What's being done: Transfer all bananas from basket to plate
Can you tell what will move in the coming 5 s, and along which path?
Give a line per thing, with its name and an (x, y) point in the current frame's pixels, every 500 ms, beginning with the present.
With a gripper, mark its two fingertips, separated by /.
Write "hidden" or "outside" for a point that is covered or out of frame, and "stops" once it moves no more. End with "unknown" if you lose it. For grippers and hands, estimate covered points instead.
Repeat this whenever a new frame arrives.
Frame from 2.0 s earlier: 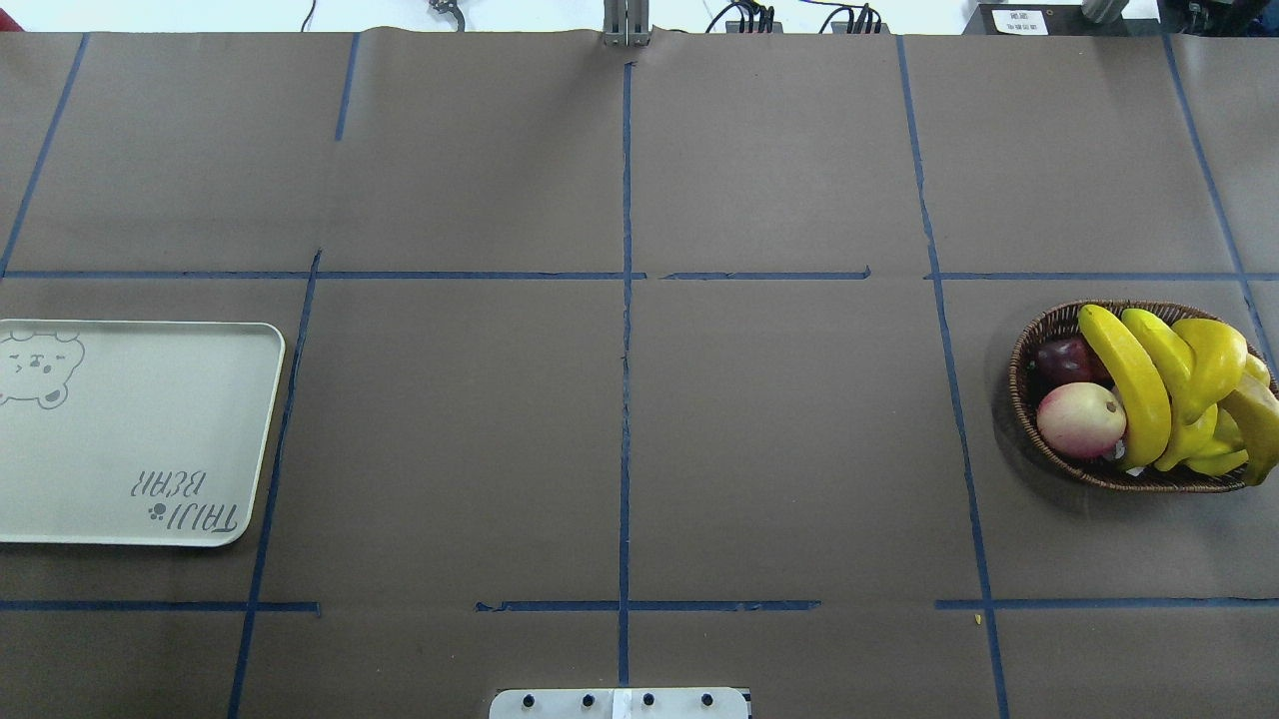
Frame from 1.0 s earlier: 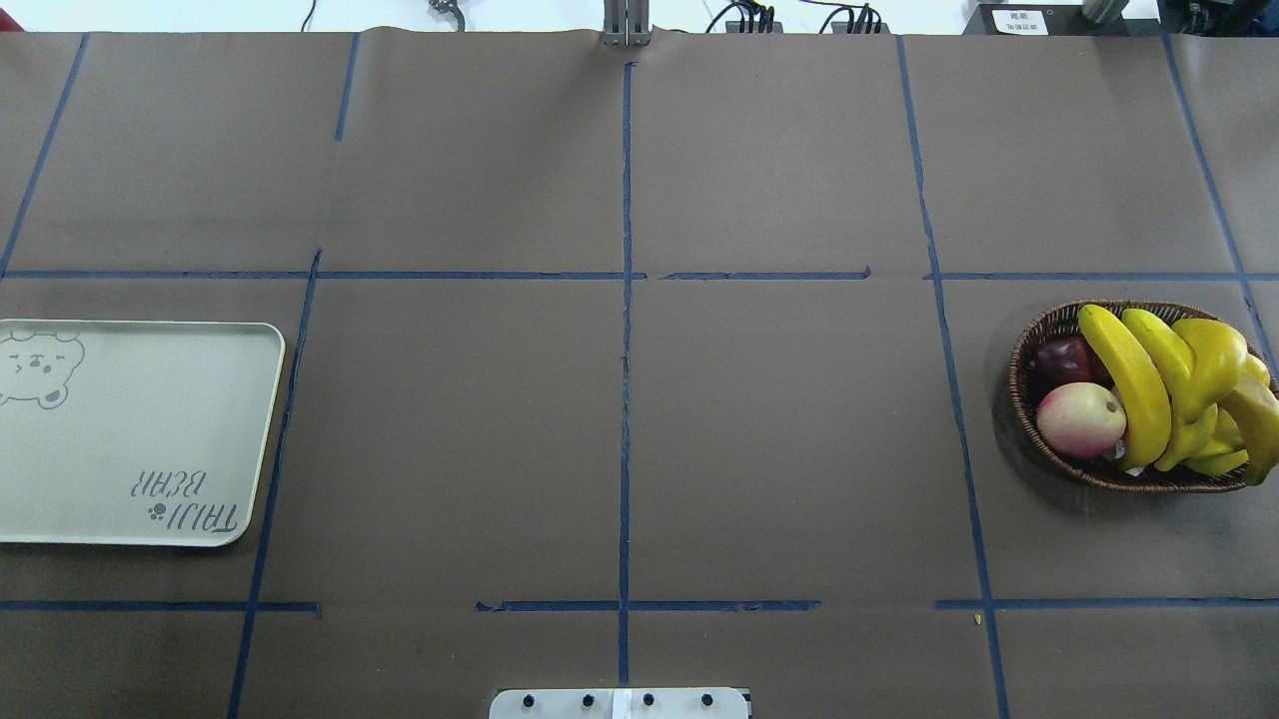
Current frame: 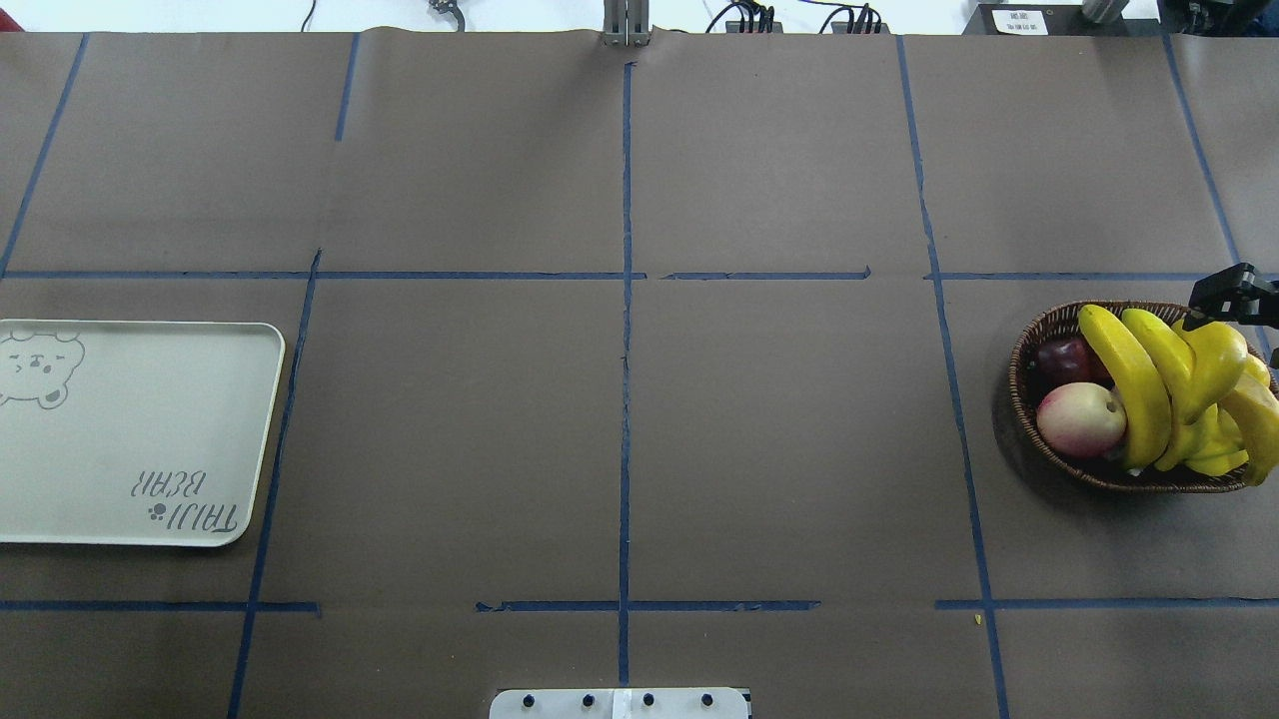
short curved yellow banana: (1211, 364) (1211, 364) (1211, 364) (1221, 350) (1172, 321) (1090, 287) (977, 277) (863, 286) (790, 286) (687, 297) (617, 309)
robot's left gripper: outside outside outside outside outside outside outside/(32, 219) (134, 261)/(204, 239) (298, 294)/(370, 235) (450, 315)/(518, 248) (526, 287)/(584, 212)
robot's right gripper: (1188, 325)/(1268, 359) (1185, 352)/(1260, 379) (1190, 363)/(1244, 382) (1198, 354)/(1234, 366) (1212, 306)/(1248, 312) (1123, 276)/(1156, 282) (962, 282)/(992, 290) (855, 293)/(880, 303) (767, 297)/(791, 309) (663, 309)/(689, 319) (596, 324)/(625, 333)

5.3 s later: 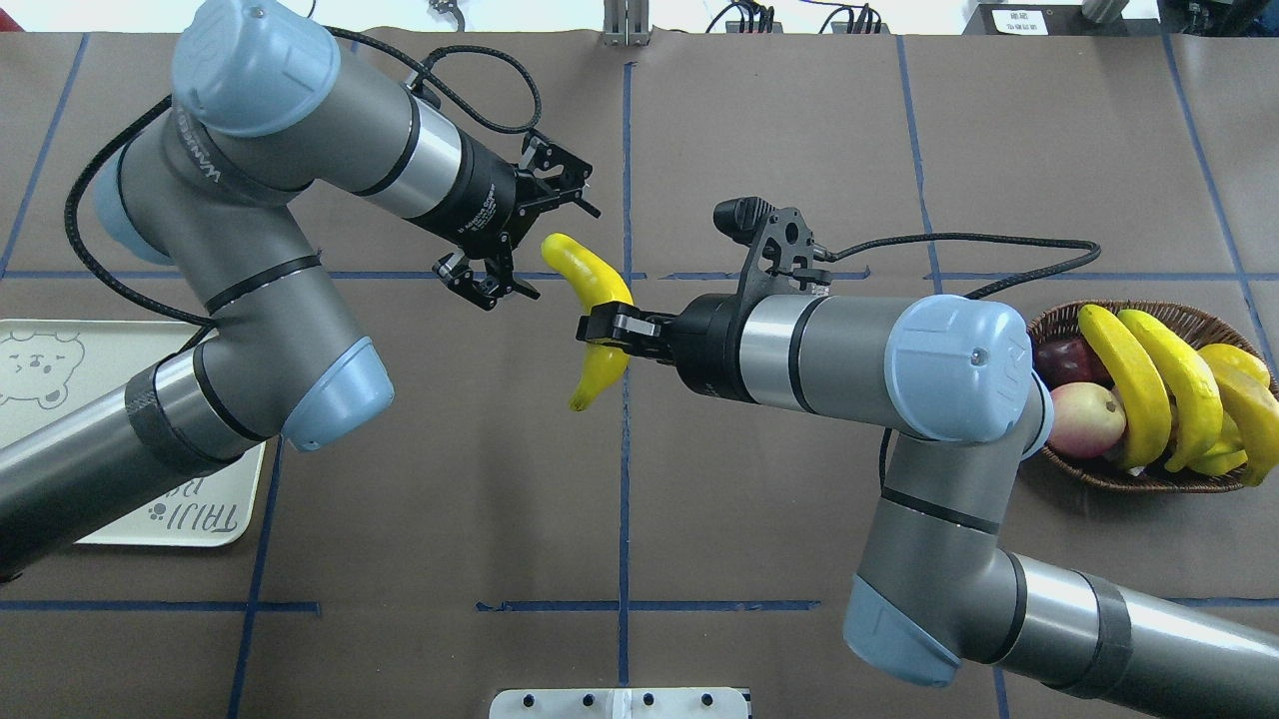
short curved yellow banana: (596, 316) (588, 320) (586, 324) (554, 326) (522, 328) (426, 347) (275, 380) (99, 400) (15, 397) stops
robot's left gripper: (538, 291)/(594, 218) (554, 310)/(609, 241) (579, 299)/(601, 270) (574, 298)/(595, 272) (533, 301)/(554, 276) (415, 306)/(436, 285) (255, 351)/(280, 334) (94, 365)/(123, 354) (5, 369)/(34, 358) outside/(17, 365) outside/(17, 328)
robot's right gripper: (580, 328)/(609, 337) (569, 330)/(599, 339) (568, 335)/(599, 343) (575, 337)/(640, 355) (638, 307)/(718, 337) (756, 279)/(835, 306) (929, 298)/(1013, 294) (1141, 300)/(1221, 276) (1232, 311)/outside (1239, 314)/outside (1240, 313)/outside

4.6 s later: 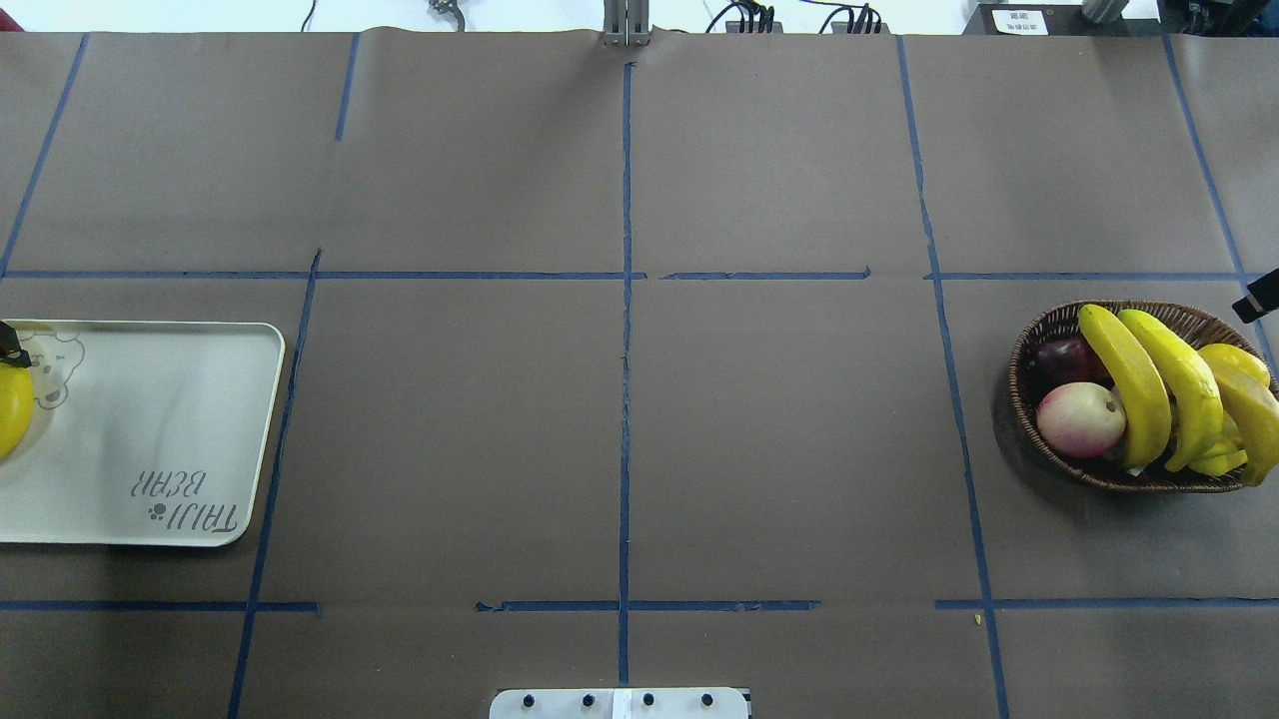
darker yellow banana: (1253, 417) (1253, 417) (1253, 417) (1253, 417) (1253, 416) (1252, 413) (1251, 409) (1235, 379) (1208, 331) (1180, 283) (1078, 256)
robot's left gripper: outside/(20, 362) outside/(19, 319) outside/(35, 293) outside/(40, 292) outside/(39, 293) outside/(40, 296) outside/(40, 297) outside/(47, 302) outside/(56, 302) (26, 303)/(82, 278) (131, 265)/(181, 243)
robot's right gripper: (1240, 314)/outside (1239, 312)/outside (1265, 355)/outside (1252, 401)/outside (1244, 430)/outside (1238, 429)/(1277, 412) (1238, 425)/(1263, 414) (1247, 411)/(1273, 400) (1273, 361)/outside (1211, 306)/(1238, 296) (1070, 282)/(1096, 276)

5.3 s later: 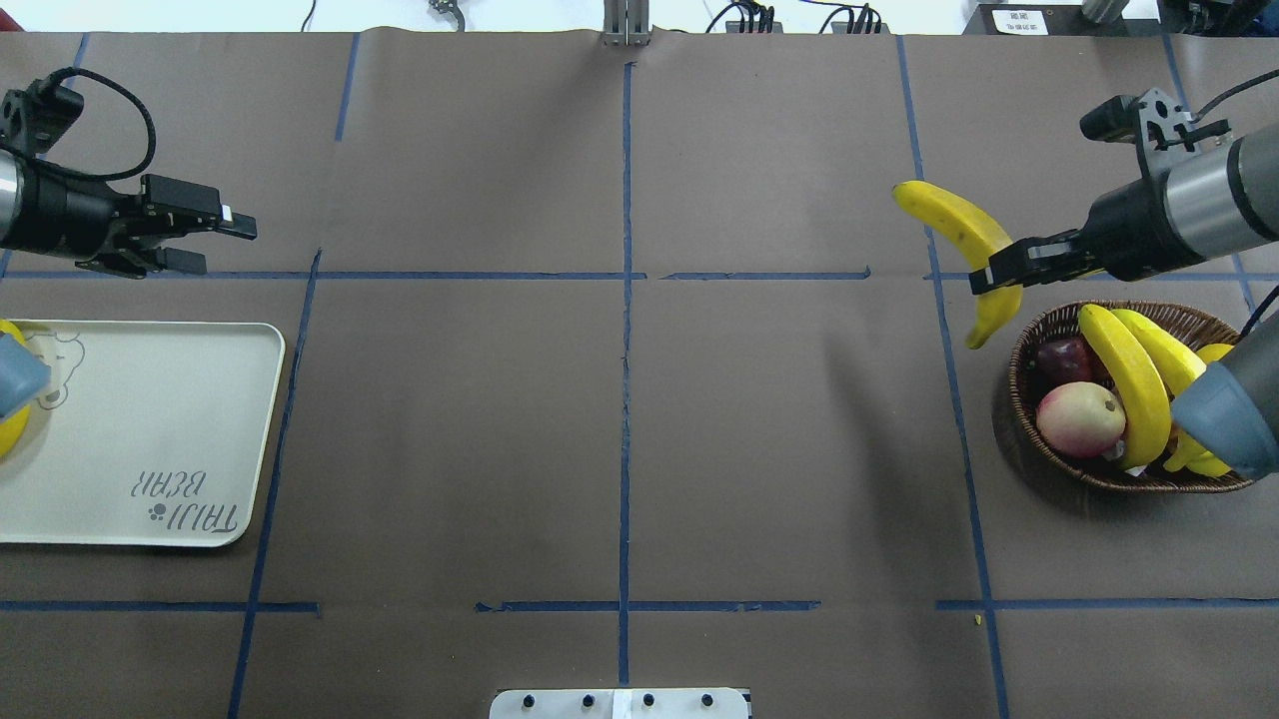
darker yellow banana: (975, 252) (816, 268) (681, 279) (632, 297) (612, 322) (607, 333) (606, 335) (602, 334) (545, 333) (428, 332) (271, 358)
robot's left gripper: (206, 264)/(254, 232) (338, 257)/(382, 195) (483, 270)/(530, 194) (563, 309)/(613, 236) (579, 315)/(629, 245) (593, 322)/(639, 257) (610, 304)/(630, 276) (604, 299)/(622, 273) (581, 293)/(598, 269) (466, 273)/(482, 250) (291, 308)/(310, 291)
robot's right gripper: (971, 285)/(997, 283) (806, 299)/(831, 303) (664, 314)/(692, 318) (614, 328)/(644, 332) (593, 357)/(626, 361) (588, 368)/(621, 372) (588, 371)/(622, 375) (582, 371)/(640, 377) (612, 345)/(696, 358) (748, 311)/(826, 321) (886, 303)/(965, 294)

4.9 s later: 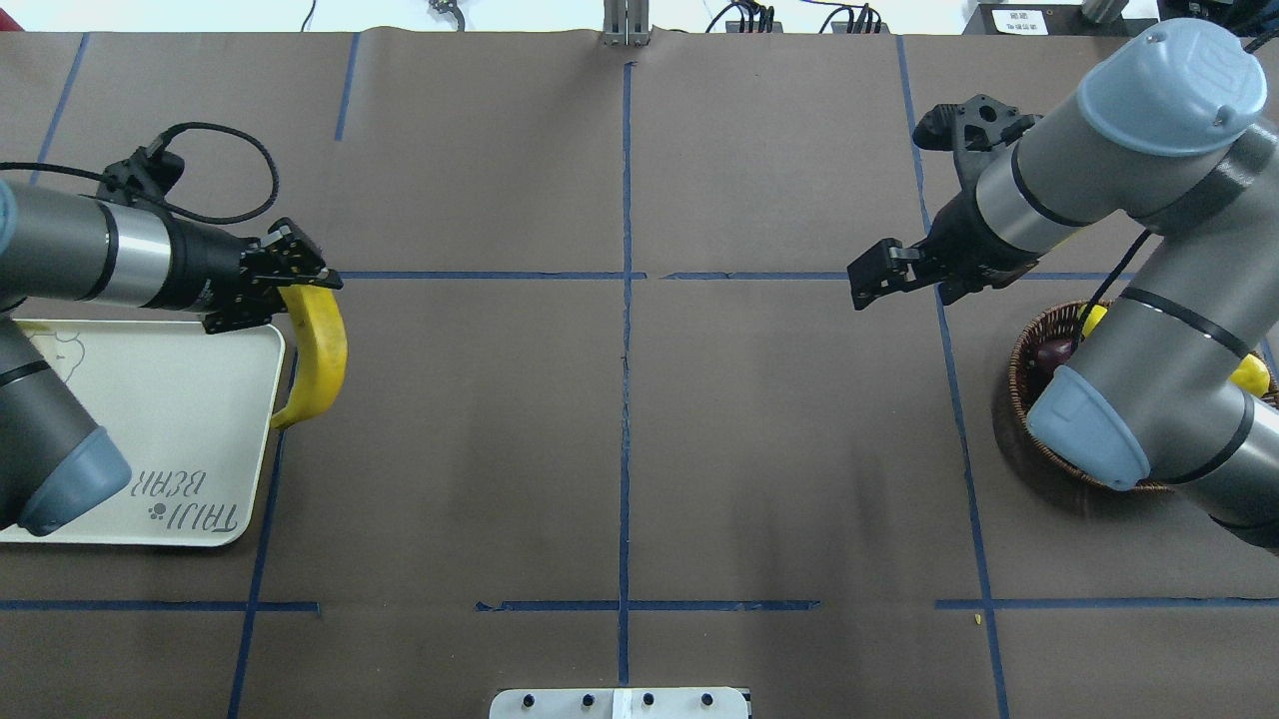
darker yellow banana: (314, 347) (169, 385) (82, 404) (66, 402) stops
robot's left gripper: (332, 299)/(350, 280) (176, 358)/(199, 346) (91, 372)/(115, 360) (40, 362)/(67, 350) outside/(49, 312) (34, 284)/(98, 246) (59, 285)/(122, 248) stops
robot's right gripper: (851, 302)/(931, 299) (1008, 307)/(1082, 283) (1048, 313)/(1120, 286) (1048, 314)/(1120, 286) (1055, 315)/(1126, 288) (1115, 358)/(1185, 329) (1197, 402)/(1268, 378) (1202, 401)/(1264, 389) (1195, 400)/(1253, 390) (1174, 412)/(1230, 402) (1171, 417)/(1212, 410)

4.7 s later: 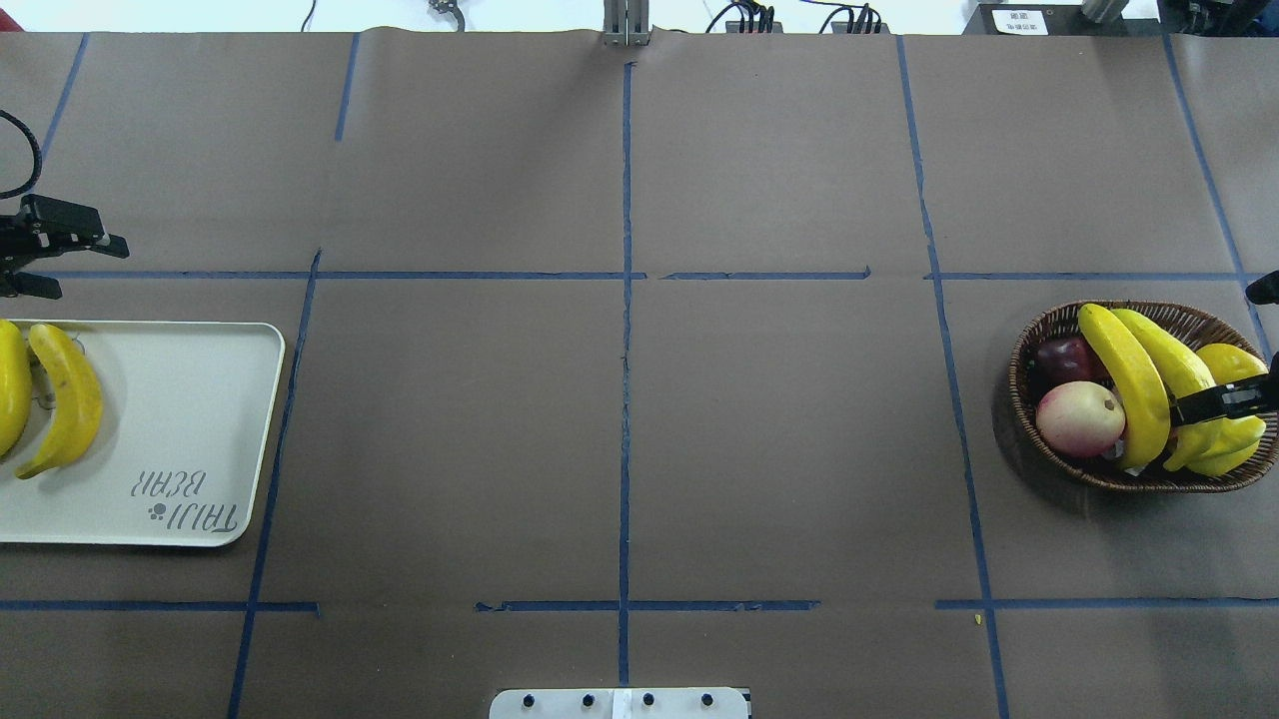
long bright yellow banana: (1179, 383) (1198, 360) (1217, 336) (1210, 284) (1108, 249) (957, 252) (814, 267) (679, 286) (661, 298) (644, 311) (626, 323)
robot's left gripper: (61, 287)/(124, 250) (60, 287)/(124, 250) (60, 288)/(123, 250) (64, 284)/(127, 247) (135, 254)/(192, 218) (307, 258)/(360, 214) (434, 279)/(487, 220) (551, 305)/(605, 240) (597, 321)/(650, 258) (615, 315)/(657, 264) (626, 306)/(654, 271)
robot's right gripper: (1171, 417)/(1223, 408) (1170, 414)/(1202, 408) (1190, 392)/(1216, 387) (1213, 319)/(1239, 316) (1105, 284)/(1130, 281) (944, 283)/(968, 279) (788, 310)/(813, 307) (669, 325)/(696, 322) (618, 339)/(647, 337) (608, 348)/(637, 346) (607, 357)/(636, 355)

